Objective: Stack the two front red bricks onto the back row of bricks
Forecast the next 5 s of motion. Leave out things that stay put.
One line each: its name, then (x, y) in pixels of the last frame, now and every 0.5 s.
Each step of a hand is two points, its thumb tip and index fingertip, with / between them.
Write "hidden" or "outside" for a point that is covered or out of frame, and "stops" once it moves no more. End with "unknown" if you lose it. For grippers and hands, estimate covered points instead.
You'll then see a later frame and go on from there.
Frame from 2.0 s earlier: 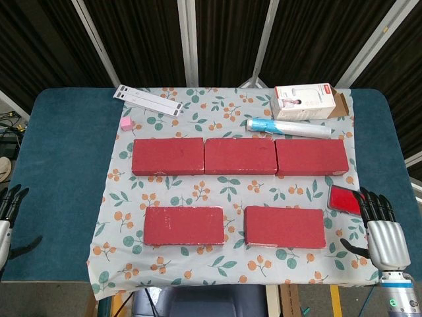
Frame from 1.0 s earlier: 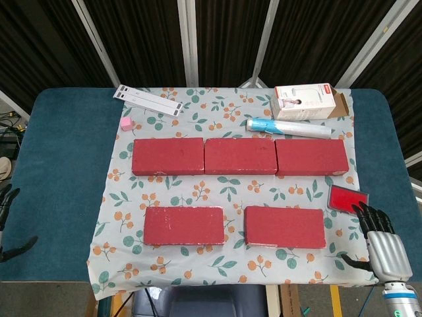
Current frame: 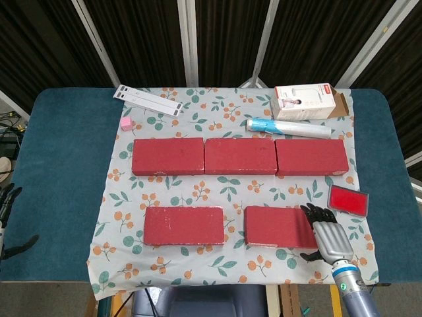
red brick: (285, 227) (285, 227) (285, 227) (284, 226) (283, 225) (291, 207) (288, 175) (273, 153) (266, 149) (271, 149) (272, 150)
right robot hand: (301, 254)/(301, 206) (291, 251)/(289, 204) (285, 249)/(281, 203) (281, 248)/(275, 202) (279, 247)/(273, 202) (286, 229)/(280, 183) (284, 198)/(274, 152) (270, 173)/(262, 130) (262, 167)/(256, 127) (267, 167)/(260, 128) (267, 167)/(260, 128)

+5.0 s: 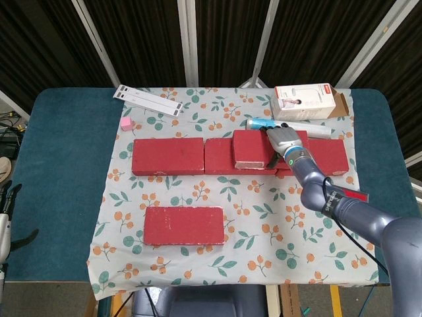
left robot hand: (38, 229)/(21, 184) (38, 229)/(21, 184) (38, 229)/(21, 184) (38, 229)/(21, 184) (38, 229)/(21, 184) (35, 230)/(15, 183) (38, 228)/(18, 181) (58, 228)/(45, 179) (91, 226)/(94, 175) (125, 226)/(142, 178) (153, 238)/(171, 190)
right robot hand: (267, 167)/(260, 128) (267, 168)/(261, 129) (268, 168)/(260, 129) (269, 168)/(260, 129) (270, 168)/(261, 129) (273, 170)/(264, 127) (313, 191)/(315, 141) (337, 234)/(350, 185) (344, 239)/(362, 192) stops

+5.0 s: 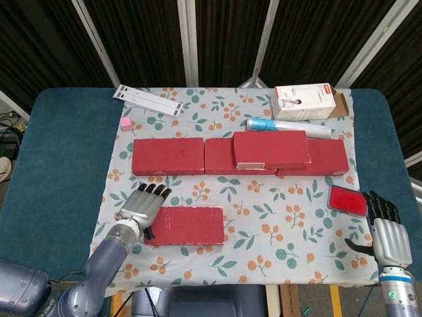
red brick: (184, 226) (184, 226) (184, 226) (184, 226) (184, 226) (183, 225) (183, 220) (180, 190) (182, 166) (181, 141) (188, 145)
left robot hand: (153, 238)/(171, 190) (160, 242)/(178, 197) (167, 245)/(185, 200) (172, 248)/(189, 203) (174, 249)/(191, 203) (173, 248)/(190, 203) (172, 242)/(189, 198) (167, 213)/(186, 168) (169, 188)/(187, 143) (169, 160)/(185, 118) (176, 162)/(191, 123)
right robot hand: (345, 239)/(363, 193) (345, 238)/(363, 192) (346, 238)/(365, 192) (347, 237)/(367, 192) (348, 236)/(368, 191) (347, 236)/(369, 190) (348, 235)/(370, 190) (348, 235)/(370, 190) (351, 234)/(375, 190) stops

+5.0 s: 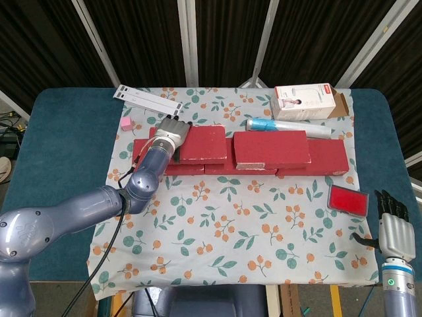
red brick: (188, 145) (189, 147) (191, 148) (194, 150) (197, 151) stops
left robot hand: (176, 162)/(191, 123) (178, 164)/(193, 125) (179, 164)/(194, 125) (183, 166)/(198, 127) (187, 167)/(201, 129) stops

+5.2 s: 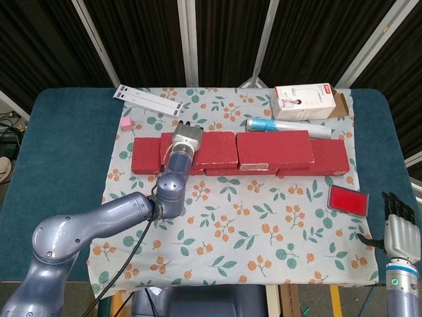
left robot hand: (189, 167)/(202, 129) (188, 167)/(202, 128) (189, 166)/(202, 127) (189, 159)/(201, 119) (158, 164)/(171, 124) (129, 172)/(143, 131) (134, 176)/(148, 137) (139, 176)/(153, 142) (143, 177)/(155, 144) (146, 178)/(160, 143) (147, 177)/(162, 143)

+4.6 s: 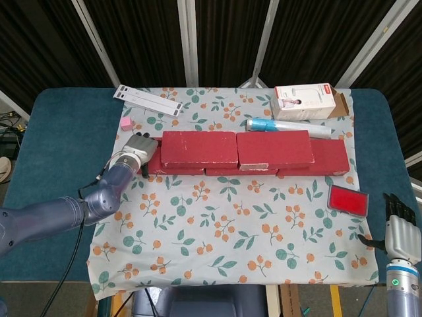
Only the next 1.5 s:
left robot hand: (146, 178)/(161, 143) (147, 177)/(162, 143) (146, 176)/(161, 142) (134, 174)/(150, 137)

